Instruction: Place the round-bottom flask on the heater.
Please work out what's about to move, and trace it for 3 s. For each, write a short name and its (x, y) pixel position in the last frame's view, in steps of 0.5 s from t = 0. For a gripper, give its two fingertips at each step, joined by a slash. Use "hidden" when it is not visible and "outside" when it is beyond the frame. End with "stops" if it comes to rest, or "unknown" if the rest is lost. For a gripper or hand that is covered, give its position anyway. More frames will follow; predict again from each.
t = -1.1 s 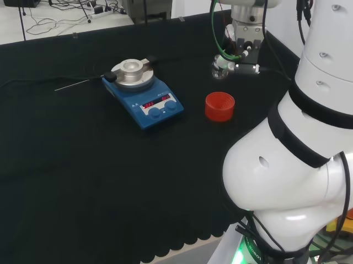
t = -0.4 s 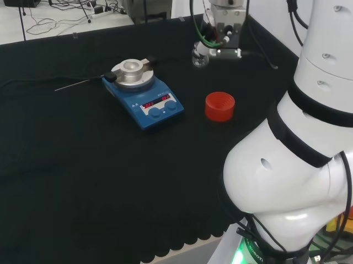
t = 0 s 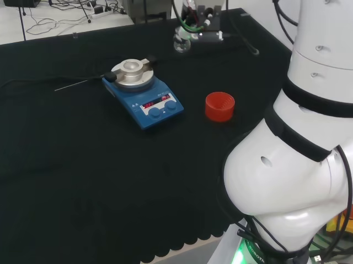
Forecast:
round-bottom glass flask: (182, 42) (160, 40) (141, 43) (132, 50) (130, 55) (130, 57) (132, 58)
robot gripper: (183, 36)/(181, 30) (161, 34)/(158, 28) (142, 37)/(140, 31) (133, 43)/(131, 37) (130, 48)/(129, 42) (131, 51)/(129, 45) (132, 52)/(130, 46)

